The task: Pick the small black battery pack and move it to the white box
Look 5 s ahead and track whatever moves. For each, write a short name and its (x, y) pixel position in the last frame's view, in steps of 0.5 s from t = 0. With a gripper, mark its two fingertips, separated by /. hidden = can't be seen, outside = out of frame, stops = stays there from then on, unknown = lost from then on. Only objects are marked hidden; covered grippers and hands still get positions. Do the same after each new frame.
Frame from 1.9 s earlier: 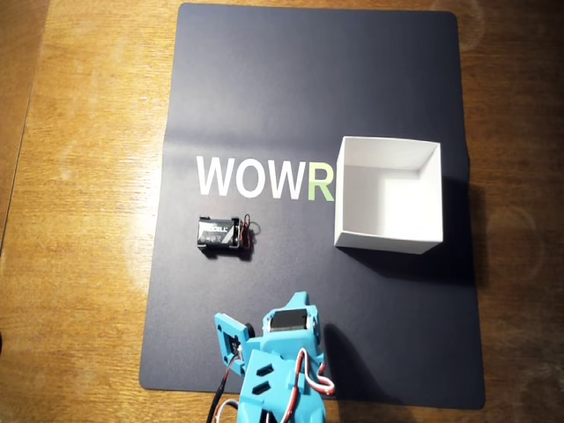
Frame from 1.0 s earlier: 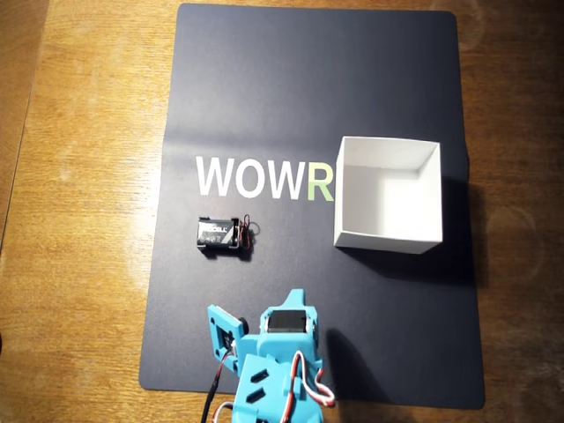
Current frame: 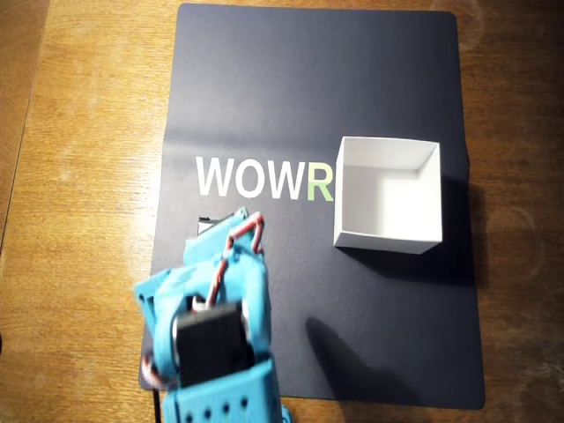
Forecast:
blue robot gripper: (234, 248)/(235, 256) (225, 209)/(227, 217) (216, 201)/(218, 210) (209, 214)/(212, 225) (210, 213)/(214, 235) (213, 210)/(217, 248) (213, 209)/(217, 253) (212, 210)/(216, 255) stops

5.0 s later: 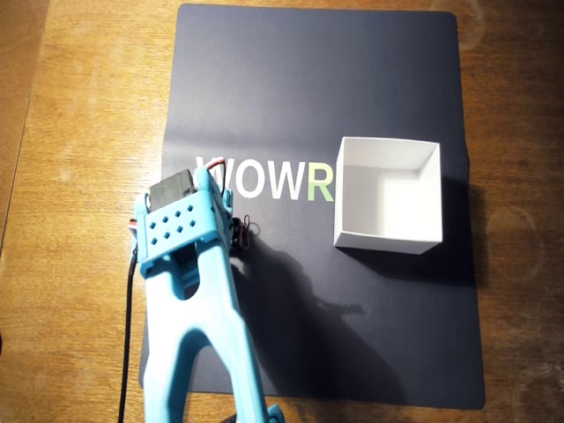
small black battery pack: (222, 234) (222, 238) (221, 240) (220, 242) (219, 240) (216, 221) (227, 202) hidden hidden hidden hidden
blue robot gripper: (211, 213)/(216, 259) (214, 221)/(217, 260) (215, 225)/(217, 259) (214, 228)/(217, 258) (213, 225)/(216, 256) (211, 205)/(215, 237) (224, 185)/(226, 220) (256, 173)/(255, 210) (290, 170)/(285, 207) (324, 164)/(317, 202) (379, 167)/(372, 204)

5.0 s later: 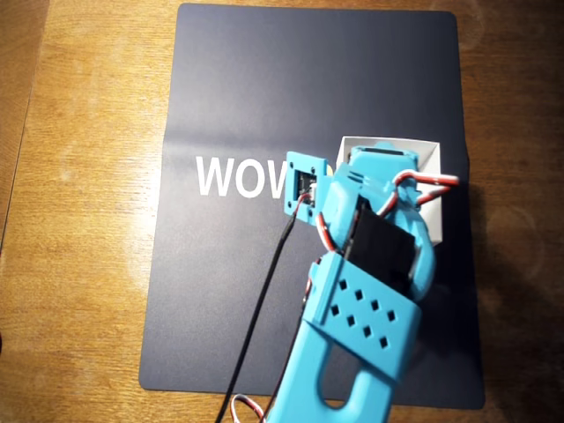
white open box: (389, 195) (389, 195) (389, 195) (389, 195) (396, 184) stops
blue robot gripper: (379, 167)/(372, 204) (389, 165)/(382, 203) (398, 164)/(392, 201) (397, 170)/(391, 205) (396, 142)/(389, 204) (341, 128)/(339, 202) (286, 114)/(290, 199) (243, 115)/(251, 202) (247, 173)/(252, 231) (250, 230)/(254, 260) (253, 278)/(255, 285)

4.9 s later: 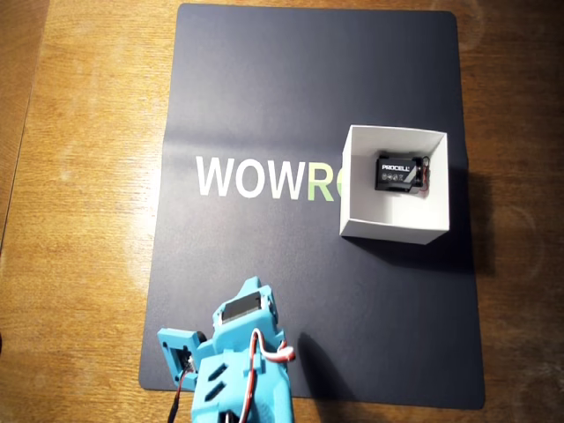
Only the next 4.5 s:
blue robot gripper: (253, 277)/(255, 284) (254, 282)/(256, 289) (255, 284)/(256, 291) (256, 287)/(257, 294) stops

